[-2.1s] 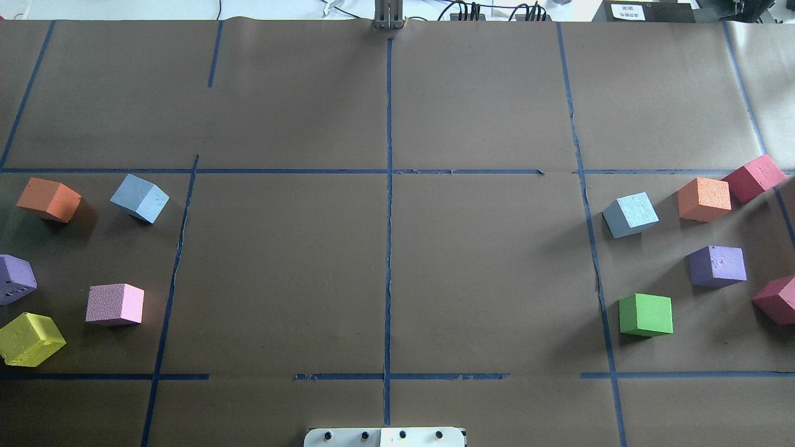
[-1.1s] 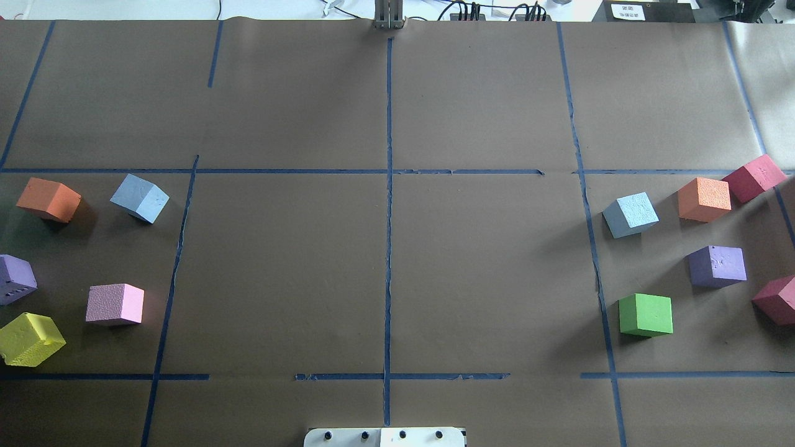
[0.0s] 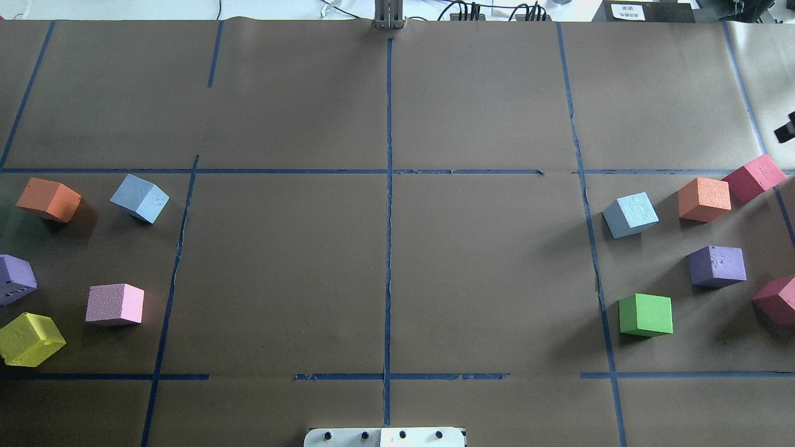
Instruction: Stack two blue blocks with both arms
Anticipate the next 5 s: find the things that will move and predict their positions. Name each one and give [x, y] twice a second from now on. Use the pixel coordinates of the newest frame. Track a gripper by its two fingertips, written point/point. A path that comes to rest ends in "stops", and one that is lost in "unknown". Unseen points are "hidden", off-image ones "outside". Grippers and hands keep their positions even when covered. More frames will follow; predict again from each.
light blue block: [630, 215] [630, 215] [630, 215] [630, 215] [630, 215] [628, 213] [611, 205] [517, 211] [423, 217] [390, 227] [390, 228]
robot's right gripper: [757, 142]/outside [658, 169]/[705, 163] [626, 197]/[671, 188] [615, 213]/[658, 203] [608, 218]/[649, 209] [614, 218]/[640, 212] [598, 207]/[624, 201] [511, 200]/[539, 197] [406, 213]/[434, 214] [380, 226]/[407, 227] [381, 228]/[407, 229]

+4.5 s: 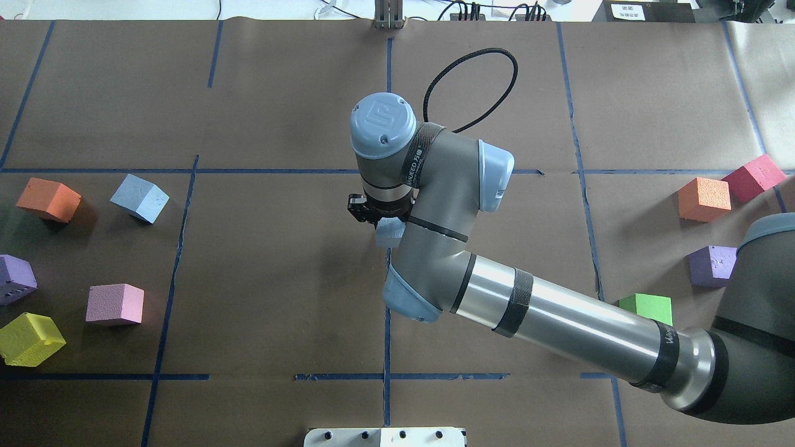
robot's left gripper: outside outside outside outside outside outside outside/[35, 165] [68, 178]/[109, 193] [101, 182]/[140, 197] [114, 189]/[152, 204] [123, 197]/[157, 210]
robot's right gripper: [380, 226]/[407, 227] [381, 228]/[407, 229] [373, 226]/[411, 228] [362, 219]/[408, 222] [379, 196]/[432, 201] [462, 144]/[519, 150] [591, 97]/[648, 96] [679, 91]/[735, 82] [730, 90]/[785, 79] [739, 92]/[792, 80] [740, 91]/[794, 80]

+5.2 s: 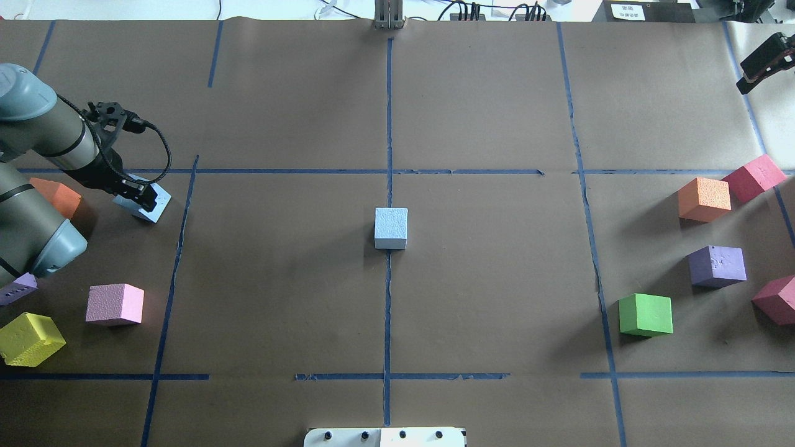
light blue block: [142, 199] [172, 179] [203, 159] [263, 175] [324, 191] [384, 207] [389, 211] stops
robot's left gripper: [129, 199]/[155, 208] [137, 182]/[161, 190] [185, 161]/[214, 165] [257, 175]/[287, 177] [329, 203]/[358, 205] [374, 212]/[403, 212] [377, 214]/[405, 213] [377, 219]/[404, 219] [376, 223]/[404, 222] [377, 220]/[408, 218] [369, 216]/[419, 212]
robot's right gripper: [743, 89]/outside [784, 101]/outside outside outside outside stops

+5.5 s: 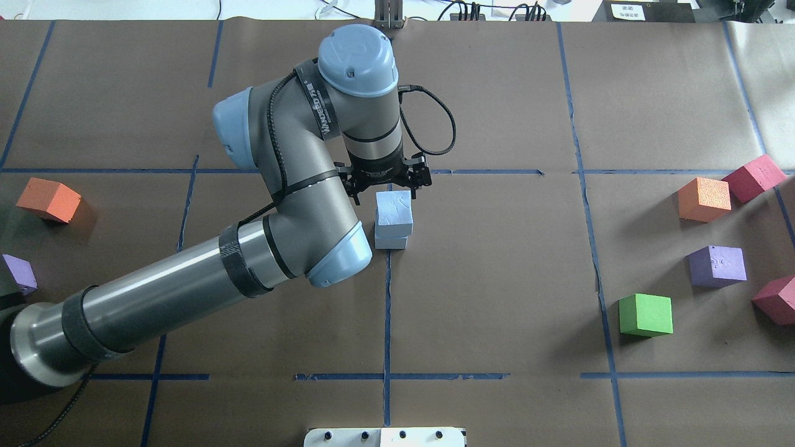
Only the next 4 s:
robot's left gripper: [354, 197]/[406, 191] [267, 191]/[322, 188] [113, 155]/[170, 164] outside outside outside outside stops

